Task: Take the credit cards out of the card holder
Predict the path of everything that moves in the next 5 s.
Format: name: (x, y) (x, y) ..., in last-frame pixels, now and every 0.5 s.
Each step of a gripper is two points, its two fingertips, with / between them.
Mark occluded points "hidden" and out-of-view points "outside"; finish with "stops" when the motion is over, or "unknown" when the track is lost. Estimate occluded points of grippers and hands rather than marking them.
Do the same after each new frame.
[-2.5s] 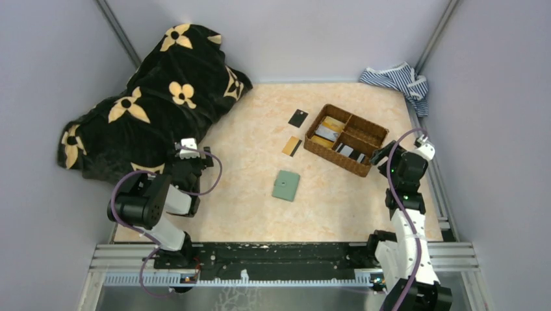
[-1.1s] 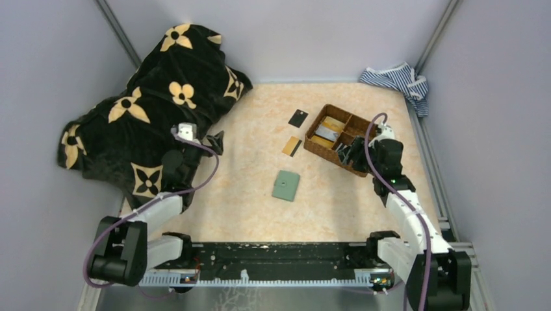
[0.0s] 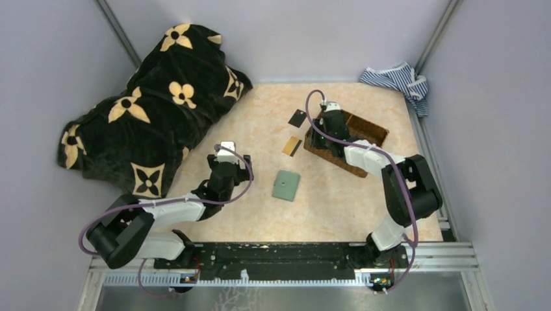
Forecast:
green card holder: (286, 186) (286, 186) (286, 186) (286, 186) (280, 183) (268, 178) stops
brown wicker basket: (346, 140) (354, 153) stops
robot's left gripper: (227, 162)/(249, 162) (231, 162)/(254, 162) (241, 163)/(262, 165) (244, 167)/(263, 170) (242, 167)/(261, 168) (239, 172)/(258, 172) (234, 172)/(253, 171) (243, 179)/(244, 179) (253, 185)/(254, 185) (255, 188)/(263, 189) (235, 178)/(251, 178)
robot's right gripper: (309, 141)/(315, 141) (324, 151)/(326, 151) (313, 142)/(332, 142) (292, 184)/(308, 182) (294, 186)/(303, 185) (275, 180)/(282, 179) (275, 175)/(282, 174) (275, 167)/(281, 165) (284, 173)/(290, 172) (289, 169)/(295, 168) (291, 172)/(297, 171)

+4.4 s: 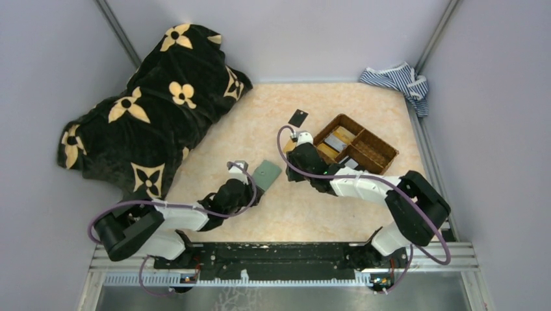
robot's left gripper: (258, 190)/(262, 190) (237, 179)/(252, 180) (224, 171)/(233, 170) (237, 170)/(247, 170) (252, 179)/(263, 180) (249, 173)/(269, 181) (262, 170)/(272, 187) (272, 170)/(276, 188) (270, 169)/(274, 186) (270, 165)/(274, 182) (268, 162)/(273, 179)
robot's right gripper: (287, 171)/(293, 170) (292, 171)/(298, 170) (292, 176)/(296, 175) (293, 170)/(298, 169) (294, 171)/(301, 169) (290, 176)/(297, 174) (288, 177)/(295, 175) (294, 179)/(301, 178) (294, 179)/(301, 178) (287, 170)/(287, 170) (277, 171)/(277, 171)

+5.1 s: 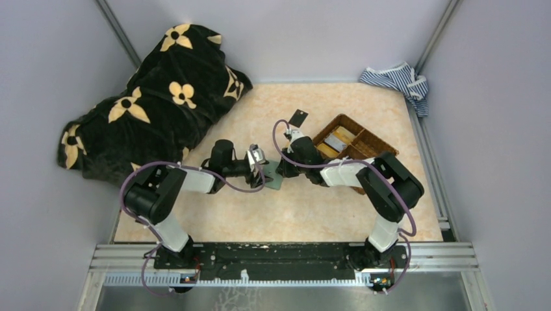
green card holder: (271, 174) (271, 174) (271, 175) (272, 175) (273, 175) (274, 173) (273, 172) (273, 172) (273, 171) (266, 166) (257, 159)
robot's left gripper: (269, 163)/(273, 178) (273, 168)/(273, 171) (273, 170)/(273, 170) (269, 163)/(272, 178) (267, 167)/(272, 175) (263, 160)/(275, 168) (265, 161)/(276, 167) (269, 164)/(276, 168) (274, 165)/(274, 165) (273, 163)/(273, 163) (255, 154)/(255, 154)

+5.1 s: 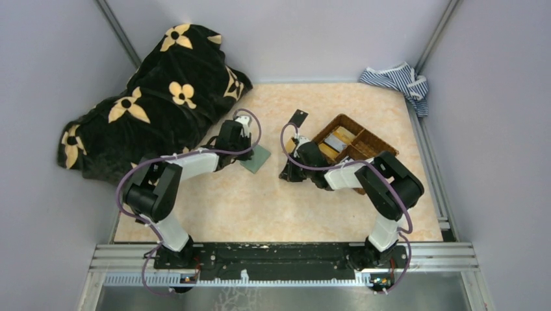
green card holder: (255, 158) (263, 163) (271, 169) stops
robot's left gripper: (252, 153)/(252, 153) (268, 161)/(268, 161) (268, 163)/(272, 164) (264, 166)/(273, 168) (257, 168)/(267, 166) (265, 168)/(273, 167) (260, 171)/(268, 169) (260, 165)/(269, 161) stops
robot's right gripper: (280, 176)/(280, 176) (281, 174)/(281, 174) (280, 169)/(280, 169) (279, 171)/(279, 171) (278, 170)/(278, 170) (277, 170)/(277, 170) (276, 170)/(276, 170) (276, 171)/(276, 171) (288, 167)/(288, 167) (291, 167)/(291, 167) (286, 170)/(286, 170)

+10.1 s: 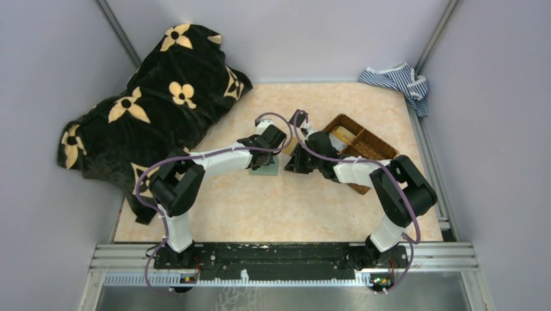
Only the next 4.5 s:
green card holder: (264, 165) (264, 165) (263, 164) (261, 163) (259, 162) (260, 163) (269, 168) (279, 174) stops
robot's left gripper: (263, 159)/(263, 159) (264, 160)/(264, 160) (264, 159)/(264, 159) (261, 159)/(261, 159) (256, 151)/(256, 151) (242, 149)/(242, 149) (256, 164)/(256, 164) (249, 179)/(269, 179) (245, 173)/(266, 174) (251, 169)/(265, 168)
robot's right gripper: (285, 168)/(285, 168) (274, 170)/(274, 170) (271, 172)/(271, 172) (270, 172)/(270, 172) (271, 172)/(271, 172) (277, 178)/(277, 178) (279, 170)/(279, 170) (289, 166)/(289, 166) (290, 168)/(299, 166) (290, 161)/(290, 161)

